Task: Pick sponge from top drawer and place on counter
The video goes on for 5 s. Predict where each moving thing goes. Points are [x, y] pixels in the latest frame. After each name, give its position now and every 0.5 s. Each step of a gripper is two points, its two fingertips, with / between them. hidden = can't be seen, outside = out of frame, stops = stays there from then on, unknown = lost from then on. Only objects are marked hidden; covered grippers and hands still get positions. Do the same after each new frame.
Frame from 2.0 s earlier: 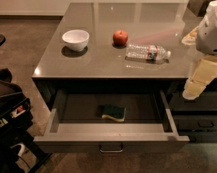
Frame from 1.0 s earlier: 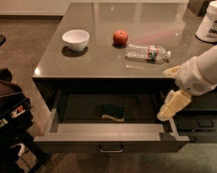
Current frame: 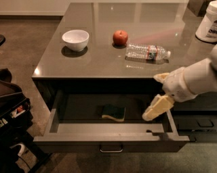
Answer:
robot gripper: [144, 118]/[154, 77] [133, 120]/[145, 83] [128, 121]/[141, 85] [121, 124]/[135, 91] [115, 123]/[130, 93] [112, 121]/[129, 92] [112, 121]/[129, 92] [106, 120]/[124, 92] [100, 130]/[117, 101] [99, 129]/[117, 101] [98, 128]/[118, 100]

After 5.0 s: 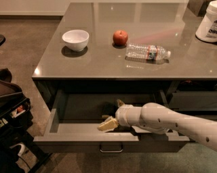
green and yellow sponge: [114, 113] [111, 114] [108, 114] [108, 114] [111, 113] [125, 108] [161, 100] [157, 100] [143, 89] [120, 67] [92, 57]
robot gripper: [98, 128]/[118, 100] [100, 123]/[113, 104] [101, 118]/[109, 107] [101, 118]/[109, 107] [103, 116]/[111, 104] [117, 111]/[125, 98] [152, 103]/[160, 90] [148, 103]/[156, 90] [135, 91]/[140, 77] [113, 71]/[117, 56] [87, 62]/[88, 46]

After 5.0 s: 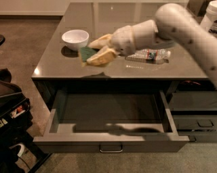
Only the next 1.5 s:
green and yellow sponge: [92, 57] [81, 61] stops
robot gripper: [87, 62]/[88, 46] [76, 65]/[77, 51] stops

